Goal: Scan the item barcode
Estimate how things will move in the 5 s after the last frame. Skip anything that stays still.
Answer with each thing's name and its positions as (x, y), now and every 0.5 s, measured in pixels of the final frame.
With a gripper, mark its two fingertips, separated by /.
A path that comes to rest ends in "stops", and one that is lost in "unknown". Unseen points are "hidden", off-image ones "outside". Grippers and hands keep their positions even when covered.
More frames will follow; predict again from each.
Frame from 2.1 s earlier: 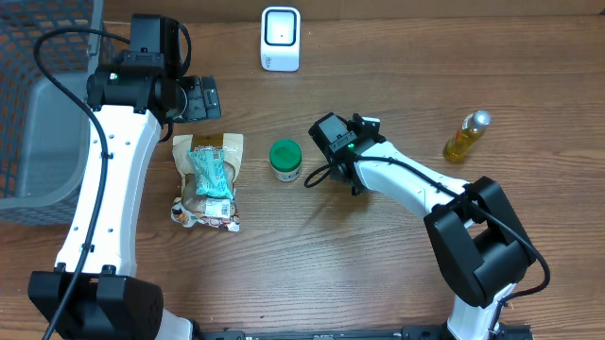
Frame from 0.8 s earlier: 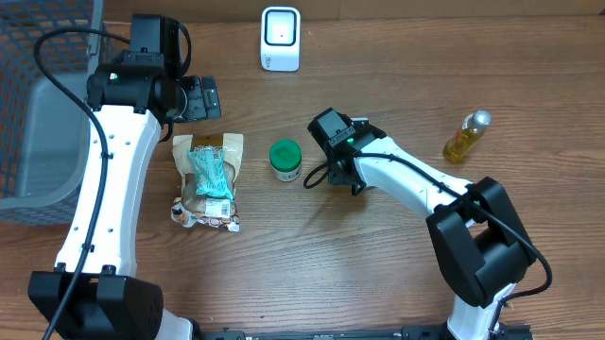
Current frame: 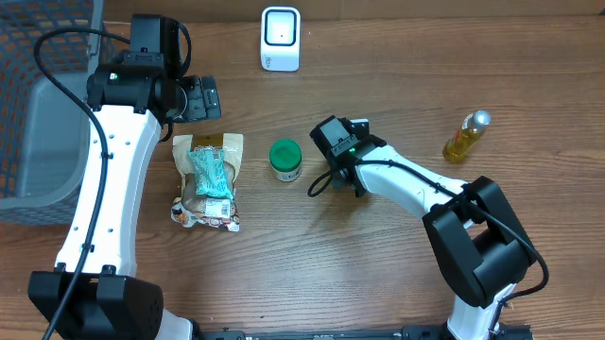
robot's right gripper: (353, 170)/(366, 170) (359, 170)/(360, 170) (346, 171)/(346, 171) (347, 163)/(347, 163) (346, 164)/(346, 164) (348, 165)/(348, 165) (348, 165)/(348, 165) (349, 165)/(349, 165) (352, 162)/(352, 162) (356, 168)/(356, 168) (358, 170)/(358, 170)

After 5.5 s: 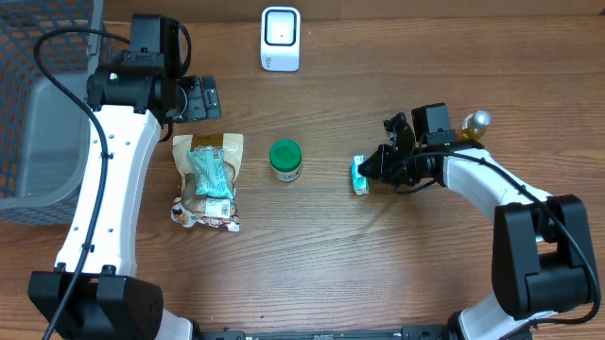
robot's right gripper: (361, 170)/(361, 170) (361, 169)/(369, 171) (360, 148)/(382, 154) (333, 149)/(365, 152) (316, 154)/(360, 155) (317, 154)/(361, 155) (317, 154)/(361, 155) (317, 154)/(361, 155) (317, 154)/(361, 155) (318, 148)/(362, 149) (320, 146)/(364, 148)

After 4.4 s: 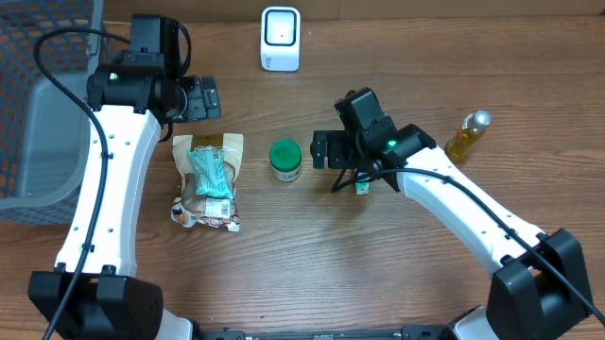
robot's right gripper: (315, 149)/(359, 150) (322, 145)/(366, 147) (321, 152)/(364, 153) (325, 127)/(370, 133) (313, 137)/(356, 142) (305, 143)/(350, 150) (291, 129)/(341, 130) (269, 149)/(315, 146) (268, 154)/(311, 151) (273, 157)/(309, 154) (275, 158)/(307, 155)

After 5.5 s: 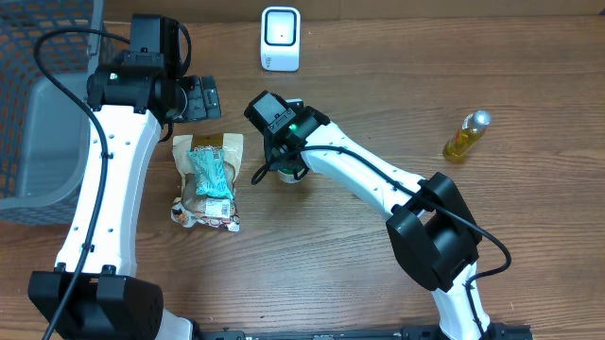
white jar with green lid: (290, 162) (294, 169) (297, 173) (299, 175) (304, 177) (309, 177) stops
robot's right gripper: (279, 157)/(304, 155) (284, 165)/(309, 163) (278, 167)/(315, 164) (286, 174)/(320, 170) (295, 184)/(325, 181) (286, 171)/(329, 169) (295, 173)/(327, 170) (295, 182)/(330, 184) (298, 184)/(338, 166) (303, 195)/(332, 171) (303, 189)/(326, 176)

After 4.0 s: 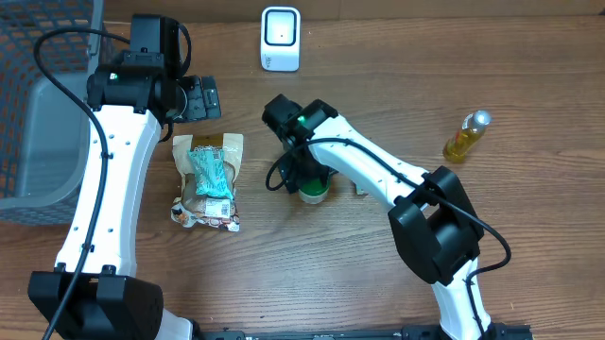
white jar with green lid: (313, 183) (312, 181) (311, 179) (308, 174) (308, 174) (307, 179) (306, 185) (302, 199) (297, 215) (291, 231) (289, 235)
robot's right gripper: (298, 184)/(338, 166) (303, 195)/(332, 171) (303, 189)/(326, 176) (293, 176)/(327, 179) (285, 170)/(328, 172) (295, 177)/(325, 177) (297, 182)/(324, 183) (292, 208)/(320, 212) (277, 224)/(305, 231) (275, 232)/(303, 241) (274, 234)/(303, 244)

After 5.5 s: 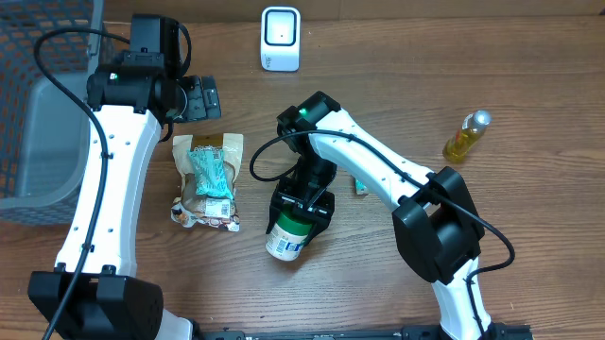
white jar with green lid: (288, 236) (288, 236) (288, 236) (287, 237) (282, 237) (286, 228) (297, 197) (319, 173) (309, 116) (300, 59) (291, 2)
robot's right gripper: (274, 234)/(302, 244) (274, 234)/(302, 244) (274, 234)/(302, 244) (273, 234)/(301, 244) (266, 234)/(294, 245) (272, 226)/(299, 233) (279, 196)/(306, 199) (305, 170)/(330, 175) (304, 83)/(328, 91) (290, 15)/(316, 19) (286, 10)/(310, 6)

